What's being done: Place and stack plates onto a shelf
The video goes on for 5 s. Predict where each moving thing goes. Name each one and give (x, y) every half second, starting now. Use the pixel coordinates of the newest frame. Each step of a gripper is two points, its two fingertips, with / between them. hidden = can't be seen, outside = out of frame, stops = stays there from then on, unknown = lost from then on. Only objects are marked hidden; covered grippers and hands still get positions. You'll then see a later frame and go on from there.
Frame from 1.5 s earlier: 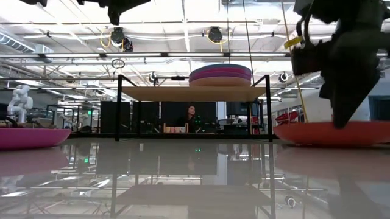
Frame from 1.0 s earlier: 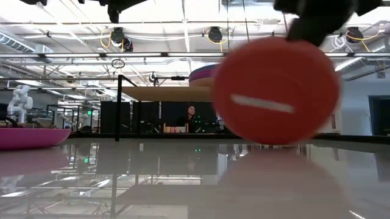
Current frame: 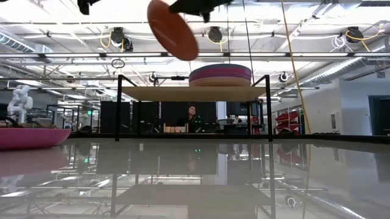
red plate: (172, 30) (169, 48) (165, 67) (163, 79) stops
left gripper: outside outside outside outside outside (133, 21)/(130, 27) (120, 48)/(119, 52) (82, 93)/(92, 92) (60, 119)/(80, 121) (54, 132)/(70, 135) (47, 130)/(53, 132)
right gripper: (169, 10)/(169, 7) (166, 34)/(166, 31) (162, 57)/(162, 55) (160, 72)/(159, 69) (159, 71)/(157, 69) outside outside outside outside outside outside

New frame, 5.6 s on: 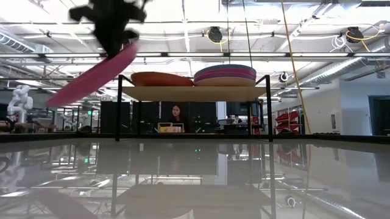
pink plate: (93, 77) (145, 54) (164, 55) (162, 74) stops
left gripper: (110, 58)/(112, 60) (135, 51)/(136, 52) (143, 57)/(146, 56) (138, 70)/(145, 69) (138, 40)/(145, 40) (140, 1)/(142, 2) (143, 6)/(144, 11) (145, 11)/(146, 19) (147, 16)/(147, 25) (147, 18)/(147, 27) (147, 19)/(147, 28)
right gripper: outside outside outside outside outside outside outside outside (357, 87)/(345, 95) (389, 131)/(389, 134) (389, 125)/(389, 128)

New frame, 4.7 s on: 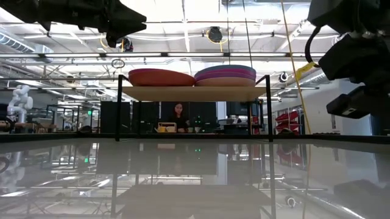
cream plate: hidden hidden hidden (388, 128) (365, 99) (239, 33) (180, 27) (162, 53) (160, 63) (161, 70) (161, 72)
left gripper: (147, 18)/(147, 27) (147, 20)/(146, 29) (146, 22)/(146, 30) (146, 22)/(146, 31) (145, 16)/(145, 25) outside outside (122, 0)/(124, 1) (123, 9)/(126, 12) (125, 20)/(127, 26) (87, 54)/(89, 58)
right gripper: (389, 131)/(389, 134) (389, 119)/(389, 122) (389, 128)/(389, 131) (389, 128)/(389, 130) (355, 78)/(352, 80) (248, 29)/(247, 29) (198, 33)/(199, 31) (182, 61)/(182, 59) outside outside outside

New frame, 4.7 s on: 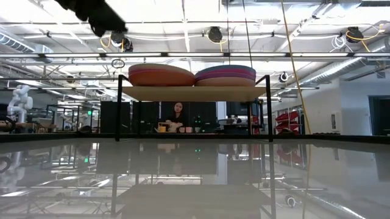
dark green plate: hidden hidden hidden hidden (44, 76) (73, 73) (121, 69) (170, 64) (166, 67) (163, 69) (162, 69)
left gripper: (126, 23)/(127, 30) (68, 69)/(69, 71) (11, 115)/(12, 112) (0, 133)/(0, 132) (39, 88)/(41, 91) (84, 57)/(87, 60) (116, 59)/(119, 61) (148, 60)/(151, 61) outside outside outside
right gripper: outside outside outside outside outside outside outside outside outside (295, 0)/(296, 0) (308, 0)/(309, 0)

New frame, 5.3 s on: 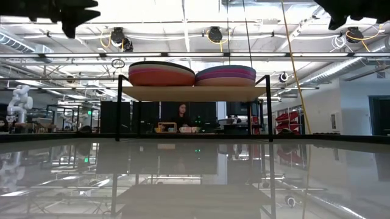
left gripper: (98, 4)/(101, 13) (102, 23)/(105, 30) (104, 60)/(104, 63) (107, 63)/(107, 65) (106, 69)/(105, 72) stops
right gripper: (313, 0)/(314, 0) (312, 15)/(312, 18) (303, 48)/(303, 51) stops

